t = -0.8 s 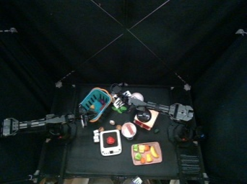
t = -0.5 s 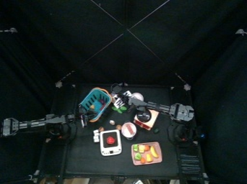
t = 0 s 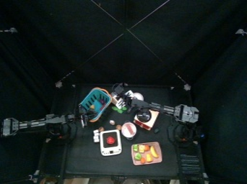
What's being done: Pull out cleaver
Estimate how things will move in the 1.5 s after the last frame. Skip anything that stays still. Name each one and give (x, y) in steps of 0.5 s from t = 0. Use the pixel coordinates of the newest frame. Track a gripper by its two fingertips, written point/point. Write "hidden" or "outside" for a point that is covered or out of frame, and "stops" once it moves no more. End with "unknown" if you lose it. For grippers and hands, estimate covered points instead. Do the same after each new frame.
toy cleaver: (117, 97) (118, 100) (120, 103) (124, 118)
left gripper: (98, 114)/(98, 114) (98, 114)/(98, 114) (98, 114)/(98, 114) (100, 122)/(100, 123)
right gripper: (118, 99)/(120, 97) (121, 103)/(122, 101) (127, 106)/(128, 104) (130, 119)/(130, 117)

